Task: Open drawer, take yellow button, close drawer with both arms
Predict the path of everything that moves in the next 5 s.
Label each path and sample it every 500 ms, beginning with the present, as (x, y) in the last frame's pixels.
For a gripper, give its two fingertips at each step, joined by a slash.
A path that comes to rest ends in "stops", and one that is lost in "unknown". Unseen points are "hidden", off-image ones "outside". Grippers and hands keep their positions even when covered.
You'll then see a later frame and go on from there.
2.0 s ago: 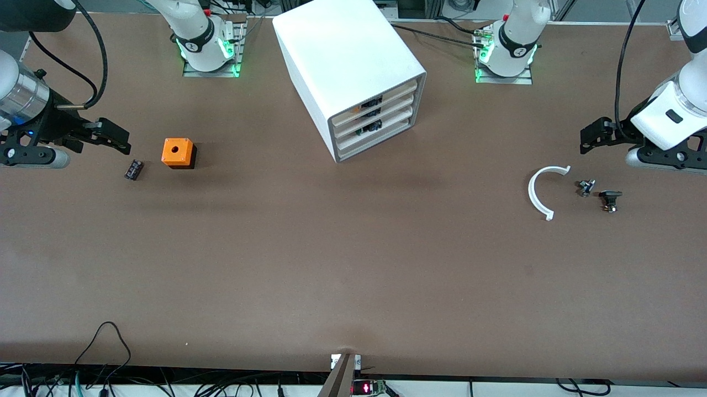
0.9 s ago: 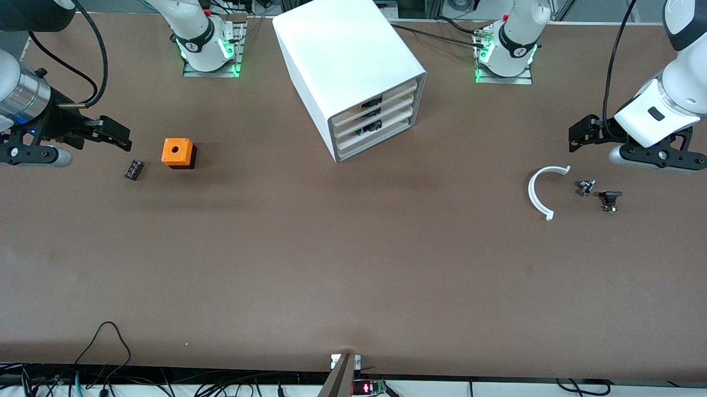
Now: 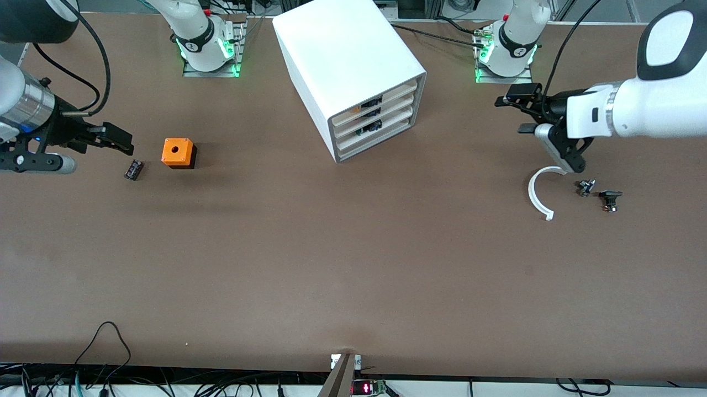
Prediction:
white top drawer: (357, 75) (357, 75) (357, 75) (357, 75) (357, 75) (357, 75) (358, 76) (366, 88) (378, 104) (387, 118) (388, 120)
yellow button with black body: (368, 105) (368, 105) (368, 105) (368, 105) (368, 105) (368, 105) (368, 105) (377, 114) (390, 131) (401, 146) (401, 148)
robot's left gripper: (496, 103)/(517, 128) (461, 100)/(468, 126) (420, 105)/(424, 126) (404, 94)/(405, 111) (393, 94)/(393, 109) (388, 93)/(387, 100) (387, 94)/(387, 97) (396, 105)/(396, 108) (411, 123)/(410, 126) (422, 136)/(422, 139) (428, 137)/(428, 145)
robot's right gripper: (87, 150)/(130, 152) (114, 165)/(153, 169) (155, 172)/(191, 183) (173, 178)/(208, 190) (190, 180)/(223, 194) (203, 182)/(234, 199) (214, 181)/(242, 202) (244, 178)/(269, 204) (281, 174)/(301, 202) (329, 152)/(350, 180) (357, 140)/(378, 166)

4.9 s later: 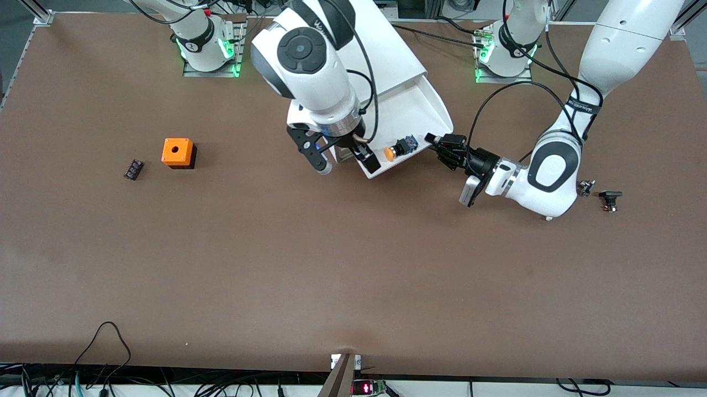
white top drawer: (388, 120) (388, 120) (388, 120) (388, 120) (388, 120) (388, 120) (388, 120) (388, 120) (386, 118) (376, 105) (365, 89)
yellow button with black body: (401, 148) (401, 148) (401, 148) (401, 148) (401, 147) (396, 149) (335, 176) (261, 207) (194, 230) (177, 240) (178, 241)
robot's left gripper: (425, 137)/(425, 141) (450, 140)/(454, 156) (482, 146)/(504, 160) (524, 165)/(560, 179) (526, 187)/(566, 200) (522, 202)/(561, 200) (465, 206)/(497, 197) (418, 179)/(446, 167) (407, 172)/(434, 160) (389, 155)/(418, 144) (379, 141)/(408, 131)
robot's right gripper: (349, 143)/(371, 169) (380, 130)/(399, 155) (394, 129)/(412, 152) (398, 133)/(412, 151) (403, 138)/(412, 148) (400, 137)/(409, 148) (346, 164)/(358, 175) (260, 192)/(274, 200) (186, 214)/(201, 217) (172, 228)/(187, 229) (171, 232)/(184, 232)

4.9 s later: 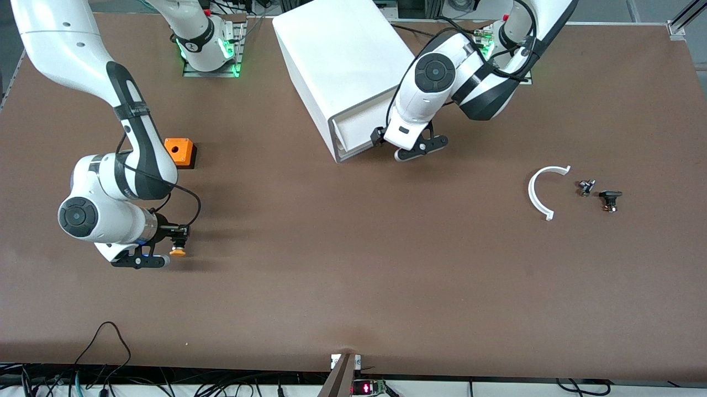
white top drawer: (367, 92) (360, 80) (358, 76) stops
robot's left gripper: (381, 143)/(410, 133) (375, 128)/(404, 120) (373, 123)/(402, 115) (368, 118)/(398, 110) (370, 118)/(400, 110) (404, 138)/(438, 135) (468, 159)/(507, 165) (529, 160)/(573, 169) (551, 153)/(595, 157) (561, 142)/(605, 145) (556, 140)/(600, 144)
robot's right gripper: (172, 232)/(185, 233) (170, 233)/(182, 233) (166, 232)/(187, 234) (158, 233)/(186, 235) (116, 221)/(151, 224) (67, 177)/(109, 180) (47, 164)/(93, 167) (48, 158)/(95, 159) (48, 139)/(97, 141) (53, 132)/(100, 134) (58, 130)/(104, 133)

